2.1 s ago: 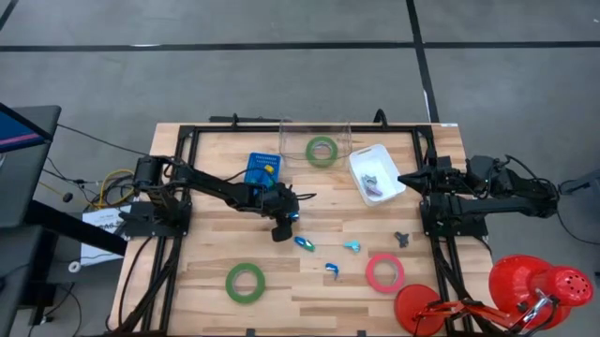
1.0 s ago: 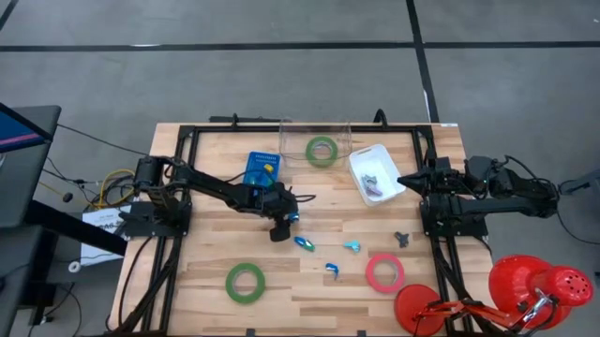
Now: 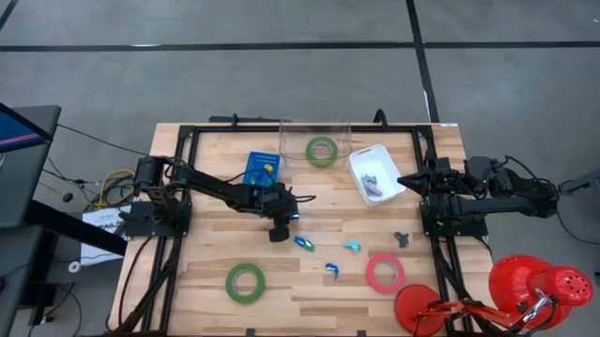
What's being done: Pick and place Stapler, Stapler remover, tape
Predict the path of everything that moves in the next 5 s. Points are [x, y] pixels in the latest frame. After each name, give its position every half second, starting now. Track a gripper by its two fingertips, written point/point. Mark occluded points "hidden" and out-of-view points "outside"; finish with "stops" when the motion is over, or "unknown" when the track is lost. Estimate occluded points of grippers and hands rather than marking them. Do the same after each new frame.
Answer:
blue mini stapler: [292, 216] [292, 203] [291, 190] [284, 177] [267, 167] [266, 169] [262, 173] [262, 174] hidden hidden hidden
robot's left gripper: [292, 214]/[292, 219] [297, 202]/[298, 207] [294, 182]/[296, 187] [284, 181]/[285, 186] [270, 166]/[272, 171] [263, 169]/[265, 173] [260, 174]/[262, 178] [260, 172]/[265, 178] [268, 175]/[273, 186] [286, 186]/[289, 199] [296, 188]/[298, 204]

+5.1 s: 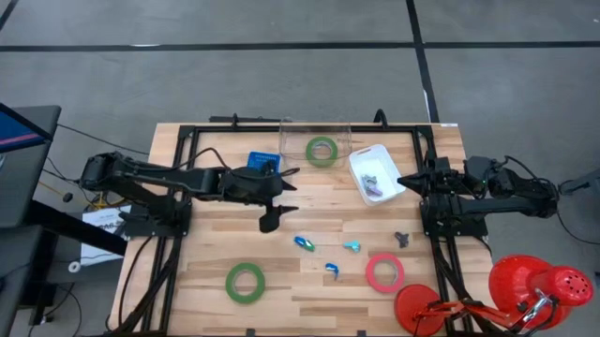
blue mini stapler: [301, 242] [301, 242] [301, 242] [301, 242] [301, 242] [301, 242] hidden hidden hidden [300, 192] [283, 171]
robot's left gripper: [297, 191]/[298, 208] [297, 221]/[294, 239] [304, 235]/[300, 252] [302, 233]/[297, 249] [303, 227]/[297, 243] [305, 234]/[298, 251] [303, 233]/[298, 245] [301, 237]/[299, 242] [303, 234]/[301, 238] [301, 188]/[301, 192] [273, 163]/[274, 166]

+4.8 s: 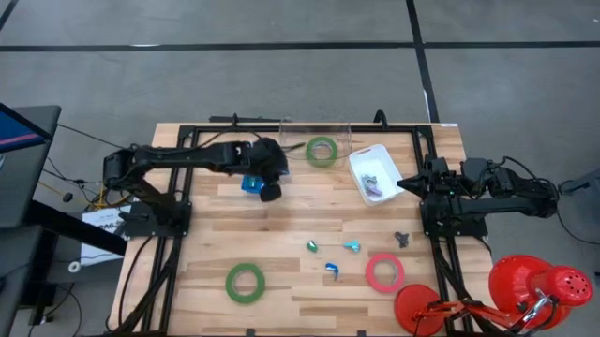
blue mini stapler: [283, 171] hidden [263, 167] hidden hidden hidden [264, 174] stops
robot's left gripper: [282, 170]/[282, 174] [260, 165]/[262, 169] [258, 165]/[263, 175] [273, 185]/[276, 197] [305, 205]/[302, 220] [318, 202]/[314, 222] [324, 224]/[316, 244] [322, 238]/[314, 255] [318, 242]/[311, 257] [311, 242]/[305, 255] [311, 244]/[306, 255]

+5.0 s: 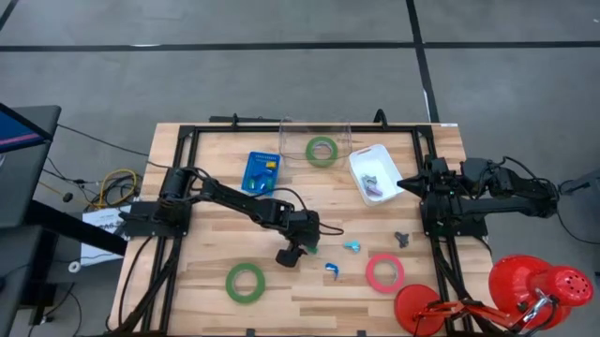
green mini stapler: [311, 248] [312, 250] [320, 236] [302, 211] [283, 186] [265, 161] [264, 166] [263, 172] hidden hidden [263, 177]
robot's left gripper: [311, 244]/[306, 255] [312, 247]/[309, 252] [318, 232]/[316, 238] [308, 196]/[308, 202] [281, 159]/[282, 165] [261, 161]/[264, 166] [259, 166]/[261, 171] [260, 161]/[266, 172] [270, 177]/[275, 190] [293, 208]/[293, 222] [299, 213]/[298, 228]

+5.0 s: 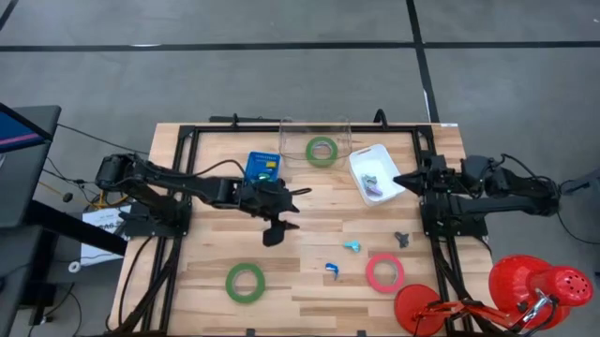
robot's right gripper: [393, 179]/[393, 179] [379, 198]/[379, 198] [379, 214]/[379, 214] [384, 237]/[384, 237] [383, 251]/[383, 251] [395, 252]/[397, 247] [394, 246]/[402, 234] [393, 238]/[399, 226] [394, 238]/[400, 226] [396, 243]/[402, 230] [399, 243]/[402, 235]

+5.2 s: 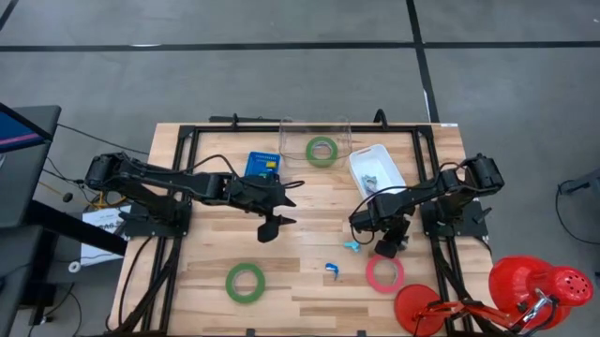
black staple remover: [401, 239] [402, 239] [401, 238] hidden hidden hidden hidden [385, 178] stops
robot's right gripper: [400, 241]/[402, 237] [403, 240]/[405, 236] [389, 235]/[391, 232] [379, 207]/[381, 204] [383, 176]/[386, 173] [387, 168]/[390, 166] [384, 170]/[393, 163] [377, 178]/[386, 171] [367, 200]/[373, 192] [360, 225]/[364, 215] [369, 243]/[372, 231]

